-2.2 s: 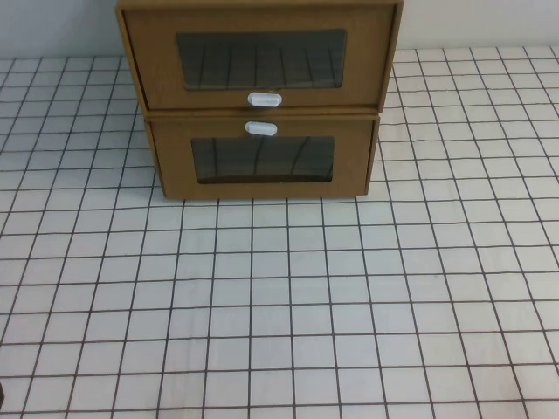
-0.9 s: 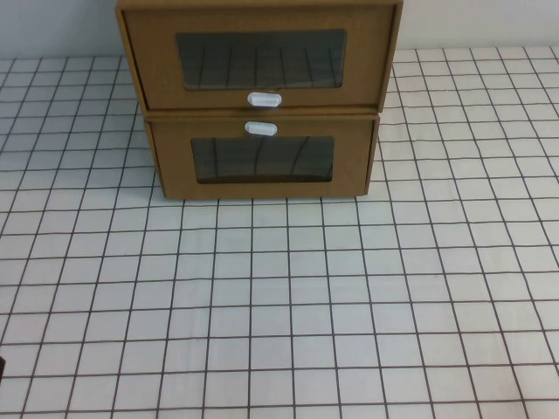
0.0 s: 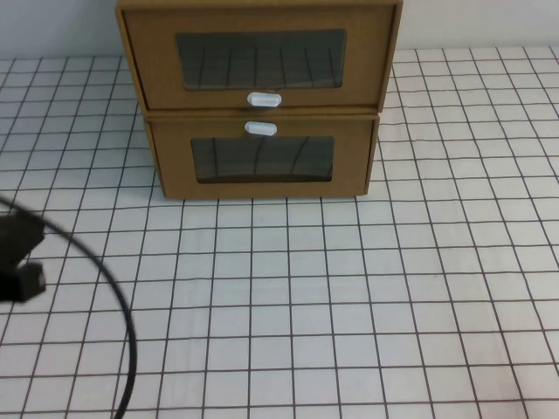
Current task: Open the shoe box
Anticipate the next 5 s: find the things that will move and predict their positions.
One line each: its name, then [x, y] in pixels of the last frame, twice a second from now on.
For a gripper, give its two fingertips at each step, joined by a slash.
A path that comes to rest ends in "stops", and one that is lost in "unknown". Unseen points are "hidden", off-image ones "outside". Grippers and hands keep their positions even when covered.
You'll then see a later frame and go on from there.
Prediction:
right gripper: outside outside outside outside outside outside [515, 231]/[516, 247] [412, 234]/[411, 267] [307, 202]/[320, 209] [270, 153]/[289, 141] [259, 126]/[277, 120]

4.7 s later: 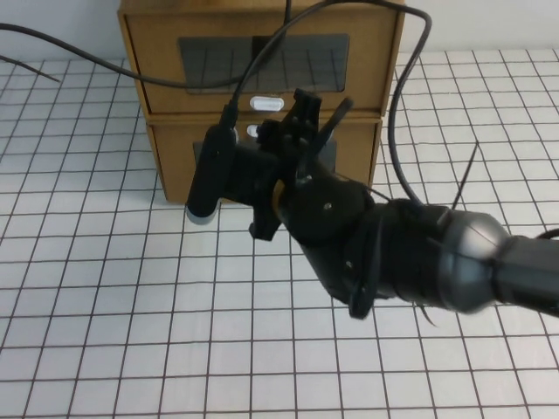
brown cardboard shoe box drawer: [263, 60] [263, 65] [264, 67] [264, 67] [264, 66] [264, 69] [264, 76] [263, 92] [265, 110] [262, 126] [261, 137]
right gripper: [260, 135]/[278, 127] [259, 121]/[277, 115] [258, 111]/[276, 108] [259, 110]/[276, 107] [261, 108]/[277, 106] [262, 112]/[277, 110] [262, 125]/[277, 124] [262, 164]/[277, 162] [264, 203]/[279, 202] [260, 239]/[276, 238] [262, 263]/[277, 260]

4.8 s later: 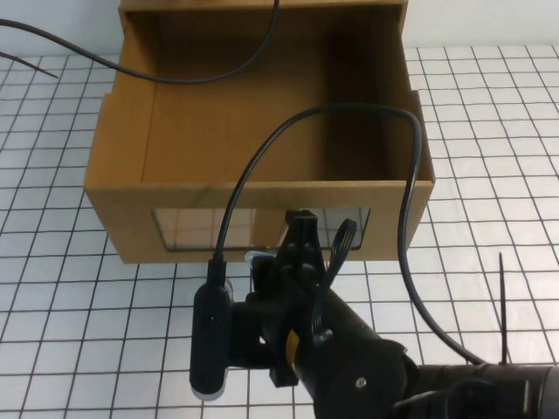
left gripper: outside outside outside outside outside [7, 411]/[17, 415] [21, 394]/[32, 398] [38, 374]/[51, 378] stops
right gripper: [258, 261]/[274, 259] [269, 265]/[282, 260] [310, 273]/[324, 268] [448, 198]/[459, 208] outside outside outside outside outside outside outside

